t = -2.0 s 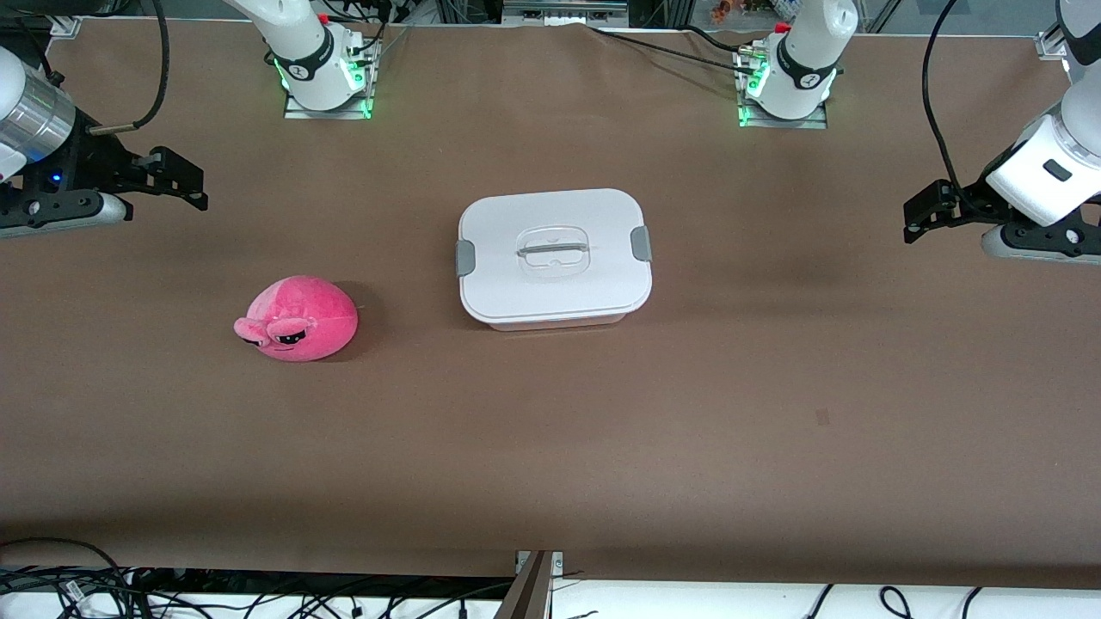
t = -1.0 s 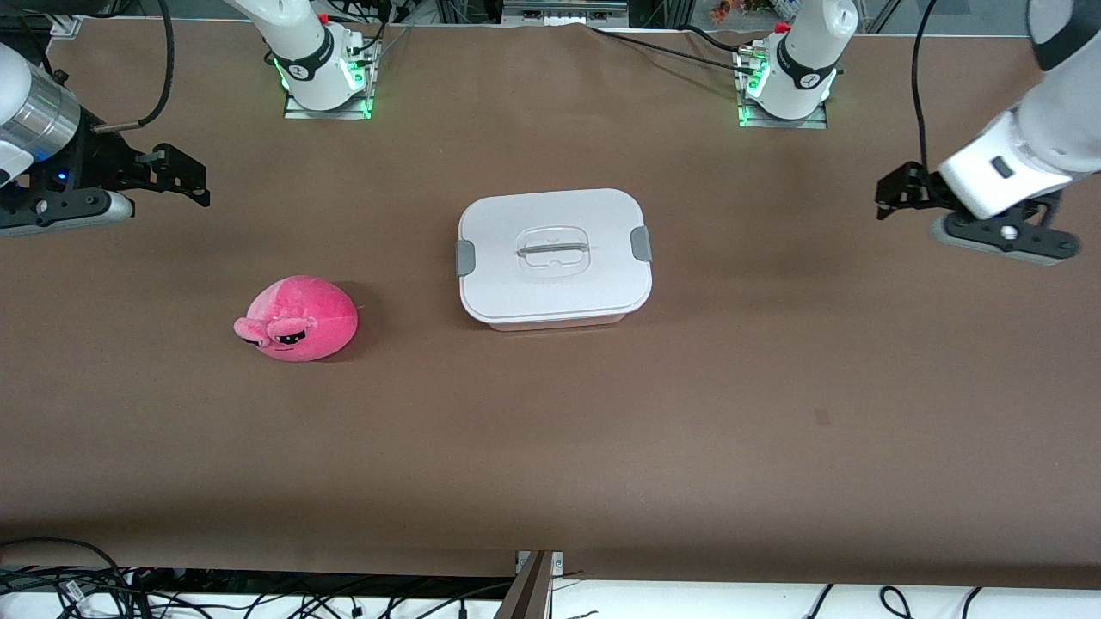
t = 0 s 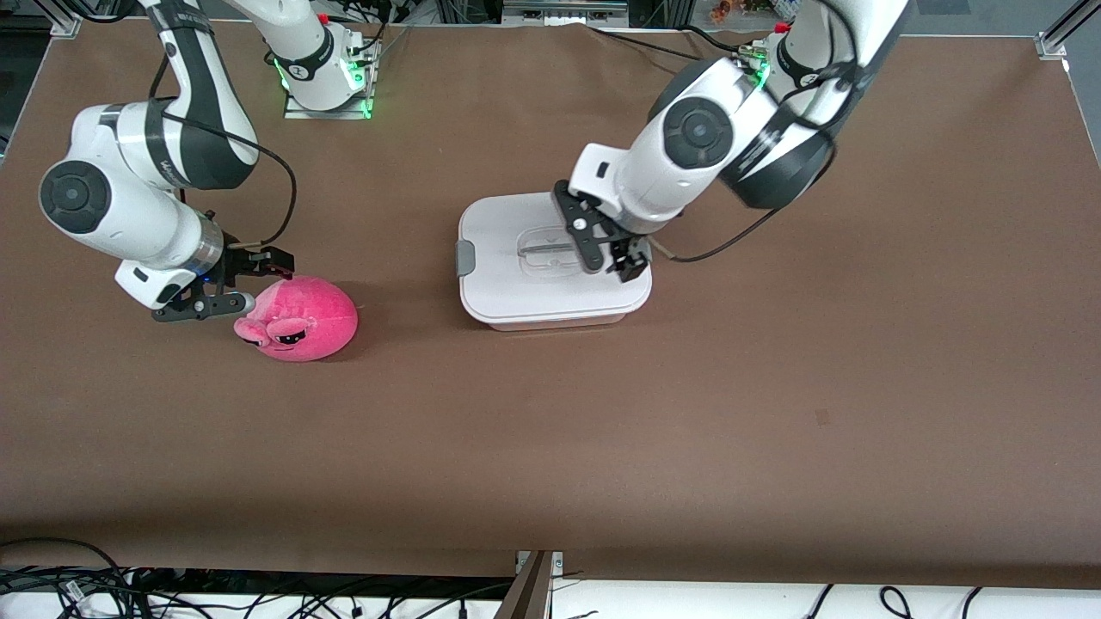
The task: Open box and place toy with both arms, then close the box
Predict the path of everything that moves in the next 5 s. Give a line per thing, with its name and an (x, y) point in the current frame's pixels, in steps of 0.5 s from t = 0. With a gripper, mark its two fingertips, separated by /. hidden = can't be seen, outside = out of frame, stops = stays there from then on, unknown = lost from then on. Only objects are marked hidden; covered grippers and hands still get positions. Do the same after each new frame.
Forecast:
pink plush toy: (299, 318) (301, 318) (303, 318) (309, 318) (327, 319) (344, 320) (438, 283) (488, 258) (516, 264) (535, 273) (551, 272)
white box lid with handle: (554, 254) (554, 256) (554, 258) (578, 258) (668, 252) (758, 245) (859, 261) (895, 269) (894, 270) stops
robot's left gripper: (593, 215)/(616, 266) (551, 221)/(564, 270) (556, 242)/(560, 259) (555, 247)/(556, 251) (589, 214)/(589, 218) (751, 233)/(752, 238) (893, 264)/(894, 268) (907, 267)/(908, 271) (903, 267)/(904, 271) (902, 267)/(903, 271) (894, 268)/(895, 272)
robot's right gripper: (233, 281)/(285, 275) (249, 299)/(299, 291) (267, 311)/(302, 304) (283, 309)/(287, 309) (271, 316)/(275, 315) (306, 309)/(310, 306) (437, 259)/(439, 254) (484, 229)/(484, 224) (513, 241)/(513, 237) (538, 282)/(540, 257) (560, 288)/(572, 249)

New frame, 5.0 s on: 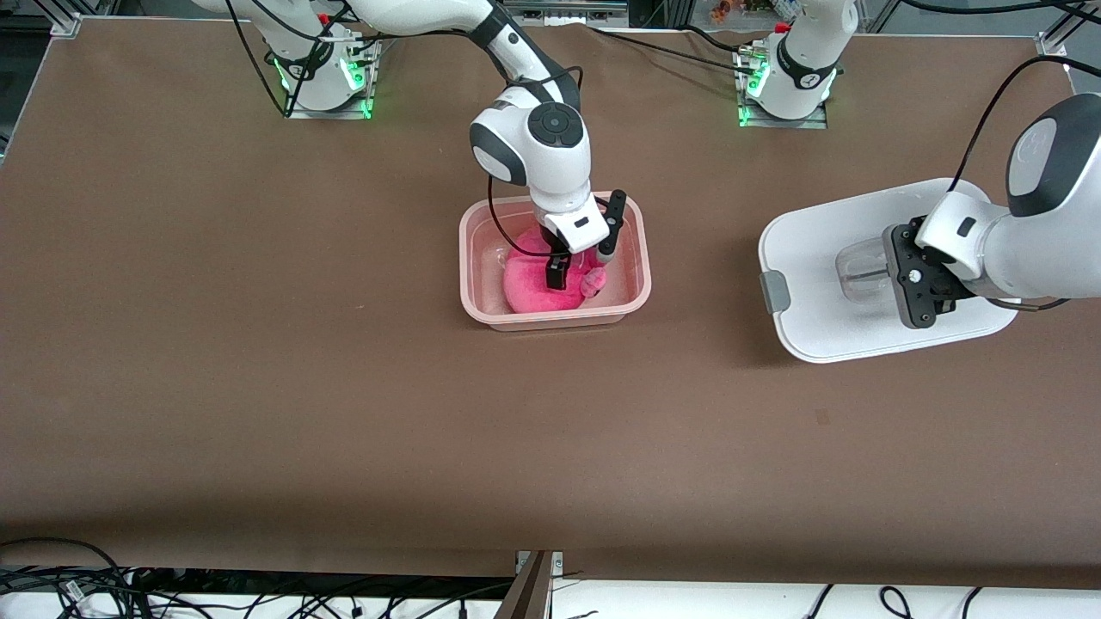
white box lid with handle: (888, 270) (865, 270) (787, 263) (621, 259) (556, 259) stops
robot's left gripper: (896, 267)/(897, 271) (874, 268)/(874, 272) (796, 258)/(796, 262) (625, 249)/(625, 253) (550, 247)/(550, 250) (559, 248)/(560, 252) (556, 244)/(557, 248) (558, 247)/(558, 251) (561, 244)/(563, 263) (641, 196)/(671, 246) (808, 241)/(865, 278)
robot's right gripper: (560, 287)/(571, 248) (487, 302)/(517, 260) (317, 296)/(373, 257) (154, 240)/(220, 216) (165, 225)/(229, 210) (162, 224)/(227, 211) (151, 226)/(216, 214) (144, 227)/(208, 216) (138, 224)/(203, 214) (122, 221)/(189, 212) (123, 220)/(191, 211)

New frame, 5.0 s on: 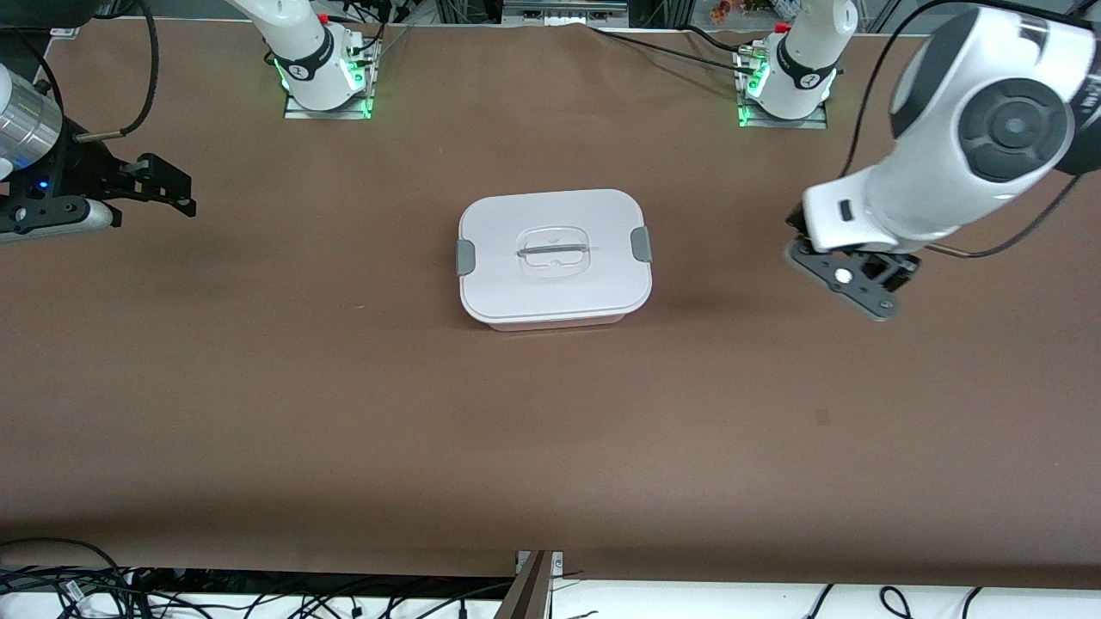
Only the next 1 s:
robot's left gripper: (799, 238)/(855, 276) (911, 262)/(986, 285) (911, 245)/(983, 254)

